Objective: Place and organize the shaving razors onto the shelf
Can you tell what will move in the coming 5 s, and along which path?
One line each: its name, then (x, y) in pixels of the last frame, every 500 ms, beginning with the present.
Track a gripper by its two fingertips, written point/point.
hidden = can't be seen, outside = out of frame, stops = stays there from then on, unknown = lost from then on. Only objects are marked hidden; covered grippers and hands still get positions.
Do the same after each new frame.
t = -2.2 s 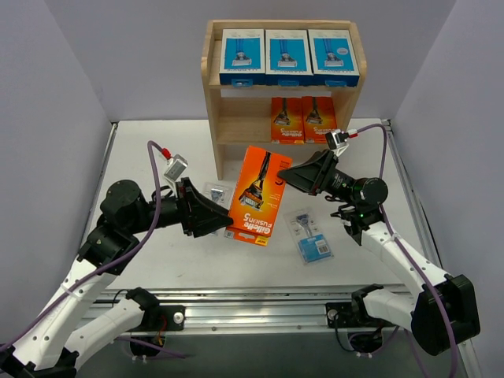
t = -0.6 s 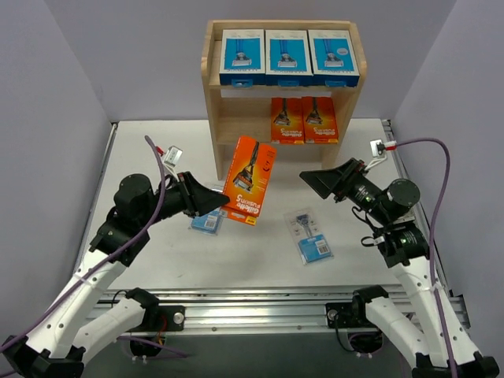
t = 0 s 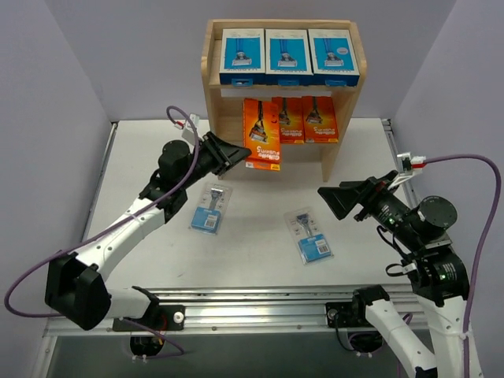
orange razor box: (261, 133) (291, 121) (308, 119) (317, 115) (323, 113) (324, 113) (322, 115) (322, 115) (322, 115) (323, 115) (326, 116)
robot's left gripper: (246, 154)/(250, 151) (280, 142)/(284, 138) (296, 134)/(300, 131) (305, 125)/(309, 122) (310, 127)/(314, 124) (311, 126)/(317, 121) (311, 130)/(324, 120) (311, 129)/(327, 117) (310, 130)/(327, 119) (309, 132)/(328, 122) (313, 135)/(336, 130)
robot's right gripper: (320, 186)/(338, 181) (323, 205)/(344, 198) (341, 219)/(358, 209) (347, 204)/(371, 202) (352, 202)/(376, 202) (355, 203)/(379, 202) (357, 204)/(380, 204) stops

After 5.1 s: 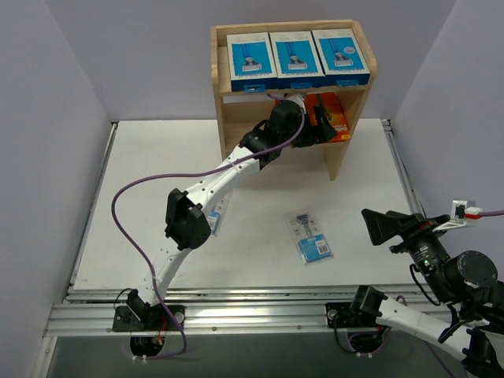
blue and white razor box: (252, 61) (252, 61) (252, 61) (252, 61) (252, 61) (252, 61) (252, 61) (252, 60) (251, 55) (250, 50) (250, 50)
robot's left gripper: (314, 136)/(337, 132) (314, 137)/(337, 133) (315, 147)/(336, 144) (307, 137)/(328, 141) (291, 158)/(306, 174) (200, 141)/(228, 153) (163, 165)/(194, 170) (159, 174)/(191, 179) (159, 174)/(191, 180) (161, 174)/(193, 181) (166, 174)/(198, 182)
robot's right gripper: (361, 207)/(382, 209) (360, 208)/(382, 209) (359, 208)/(380, 210) (353, 206)/(362, 207) (318, 201)/(326, 201) (278, 189)/(278, 189) (254, 162)/(254, 162) (247, 148)/(247, 148) (248, 136)/(248, 136) (253, 146)/(253, 146) (271, 146)/(279, 148)

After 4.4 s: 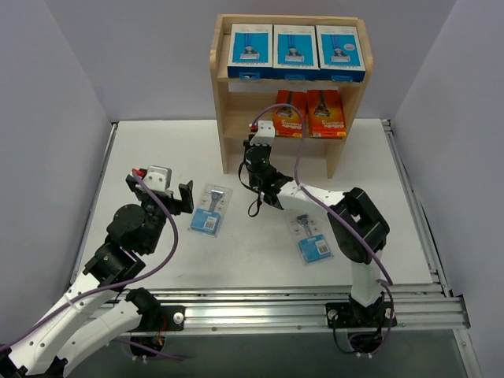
robot's right gripper: (252, 140)/(252, 140) (262, 149)/(266, 149) (298, 146)/(303, 153) (296, 139)/(299, 147) (290, 133)/(294, 140) (291, 133)/(293, 137) (296, 132)/(296, 133) (296, 130)/(296, 130) (300, 132)/(300, 132) stops

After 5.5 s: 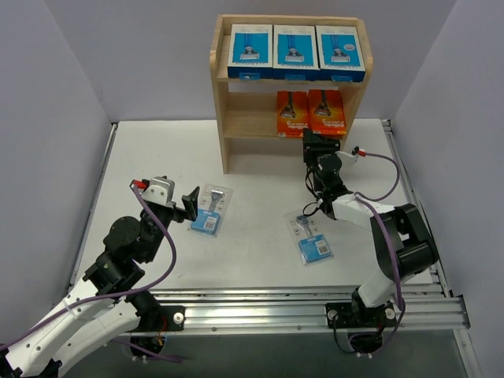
clear razor blister pack: (309, 235) (309, 235) (309, 235) (309, 235) (309, 235) (306, 235) (303, 235) (275, 232) (257, 233) (254, 234) (253, 232)
robot's right gripper: (306, 129)/(305, 134) (307, 129)/(307, 139) (308, 137)/(310, 152) (286, 180)/(299, 189) (271, 190)/(289, 197) (301, 210)/(320, 222) (304, 222)/(321, 234) (270, 219)/(287, 224) (253, 213)/(270, 211) (268, 240)/(283, 241) (258, 251)/(273, 254)

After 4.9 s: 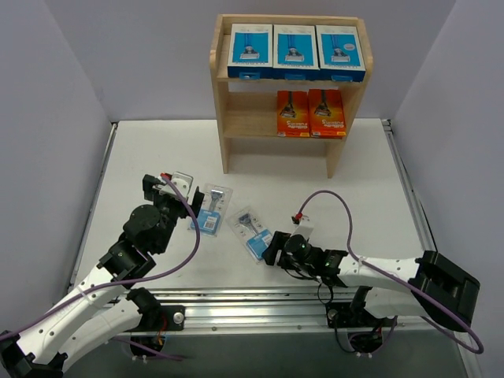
clear razor blister pack: (254, 234) (248, 227) (249, 226) (249, 225) (250, 224) (251, 229) (252, 233) (253, 237) (255, 239) (256, 241) (257, 243)
robot's right gripper: (263, 255)/(278, 257) (252, 242)/(265, 246) (274, 218)/(285, 224) (251, 213)/(267, 213) (242, 214)/(251, 210) (243, 221)/(246, 219) (245, 229)/(246, 228) (247, 231)/(247, 228) (239, 219)/(253, 196) (250, 228)/(276, 224) (256, 249)/(279, 250)

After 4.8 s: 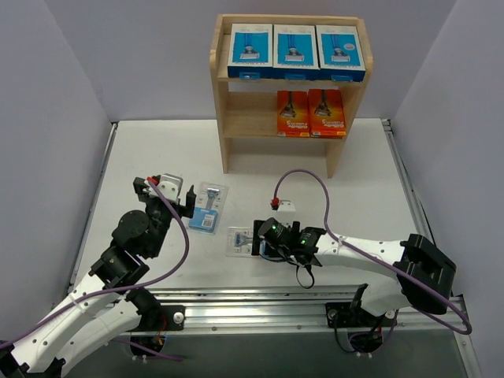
clear razor blister pack: (257, 243) (257, 243) (252, 244) (244, 243) (241, 227) (248, 216) (246, 217) (245, 216) (247, 213) stops
robot's right gripper: (254, 246)/(278, 247) (257, 246)/(282, 248) (261, 249)/(284, 248) (249, 249)/(264, 241) (253, 222)/(262, 207) (253, 208)/(269, 187) (254, 197)/(268, 191) (234, 221)/(248, 220) (240, 222)/(252, 223) (244, 217)/(256, 219) (246, 216)/(251, 216)

